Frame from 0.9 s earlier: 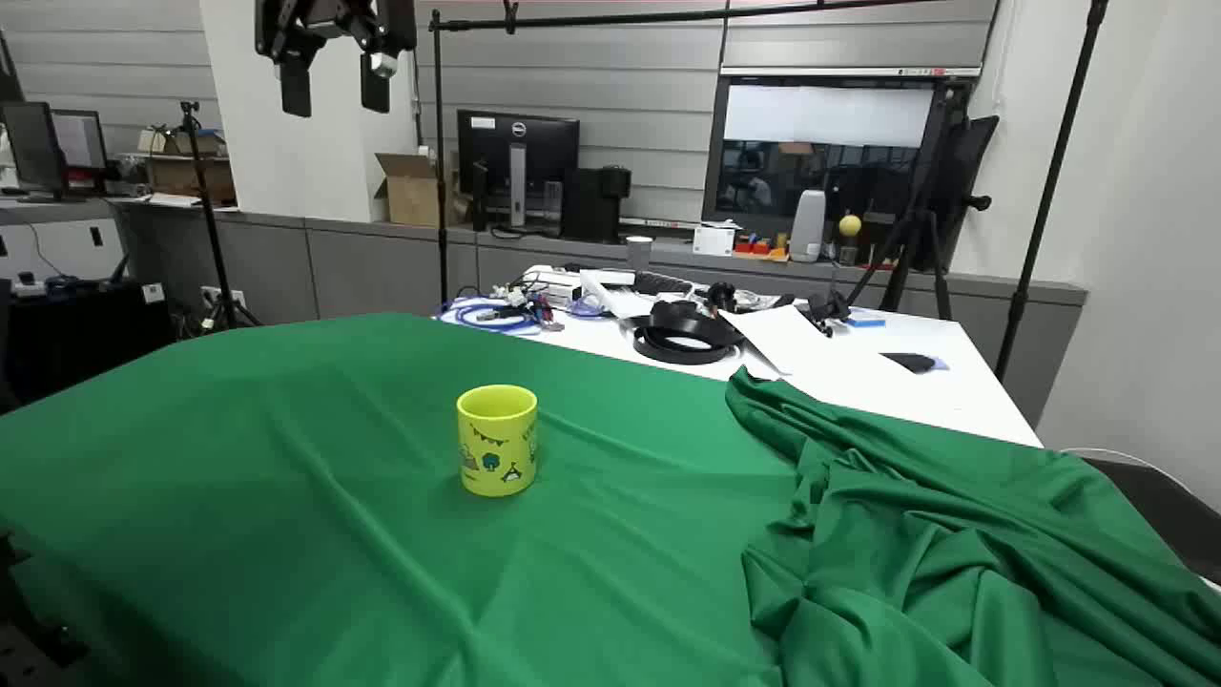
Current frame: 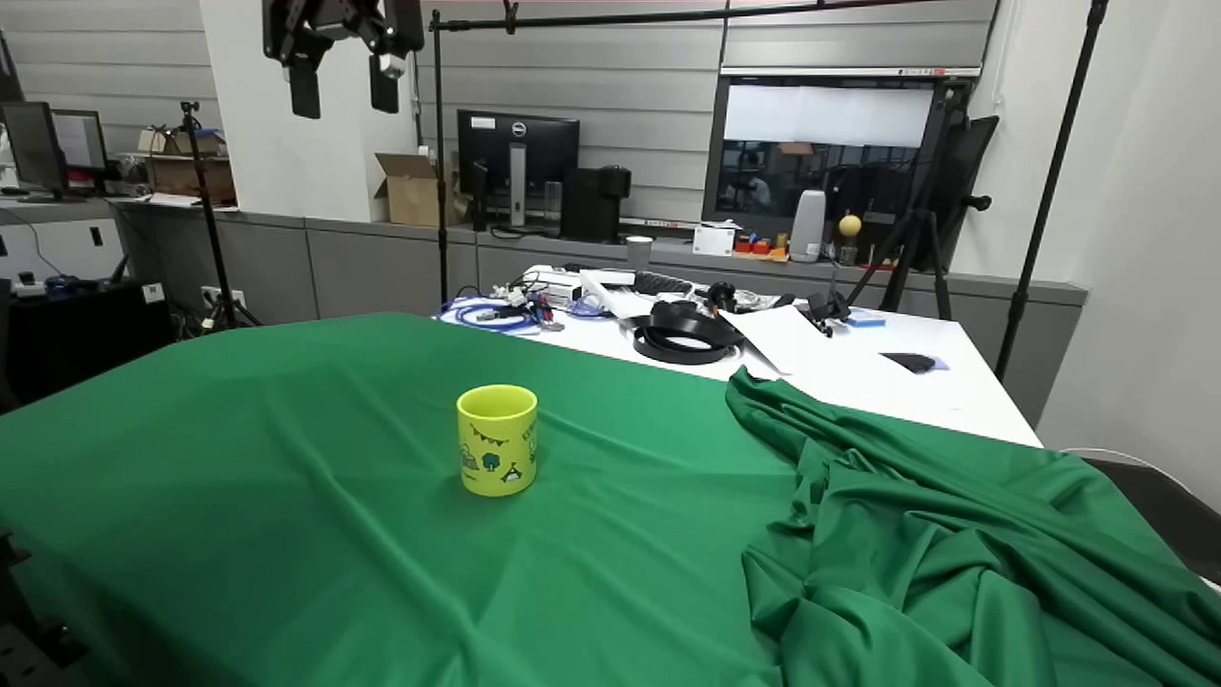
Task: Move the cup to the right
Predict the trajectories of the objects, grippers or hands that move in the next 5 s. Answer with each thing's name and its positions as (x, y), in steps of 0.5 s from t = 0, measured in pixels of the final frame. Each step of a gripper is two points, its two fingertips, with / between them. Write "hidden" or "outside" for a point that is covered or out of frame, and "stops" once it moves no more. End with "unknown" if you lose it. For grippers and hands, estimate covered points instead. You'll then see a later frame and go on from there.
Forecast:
yellow-green patterned cup: (496, 441) (496, 441) (496, 441) (496, 441) (496, 441) (496, 441) (496, 441) (496, 441) (494, 439) (499, 435) (543, 403)
gripper: (385, 109)/(312, 114) (504, 154)/(434, 165) (523, 250)/(459, 250) (500, 310)/(437, 305) (487, 343)/(424, 334) (494, 354)/(432, 343) (504, 397)/(444, 384) (492, 410)/(437, 398) (478, 416)/(455, 410) (475, 414)/(468, 413) (516, 382)/(510, 381)

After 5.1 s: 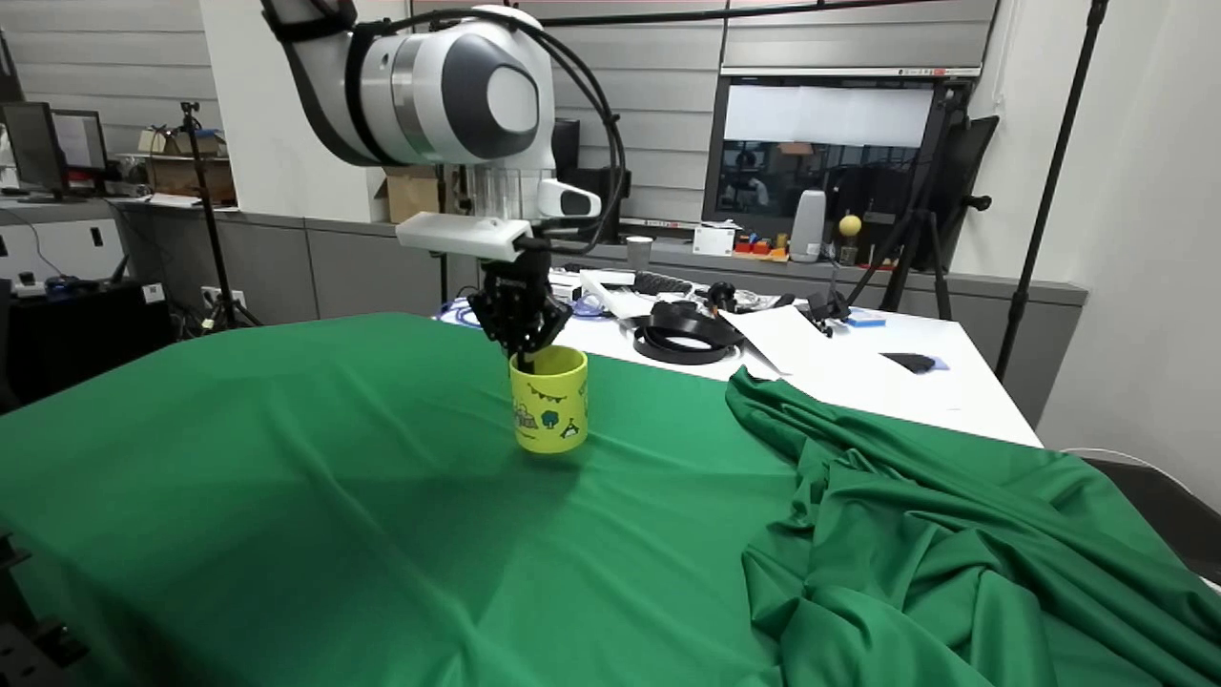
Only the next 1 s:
yellow-green patterned cup: (549, 399) (580, 397) (586, 411)
gripper: (525, 378)/(518, 377) (561, 375)/(555, 373) (565, 390)/(560, 388)

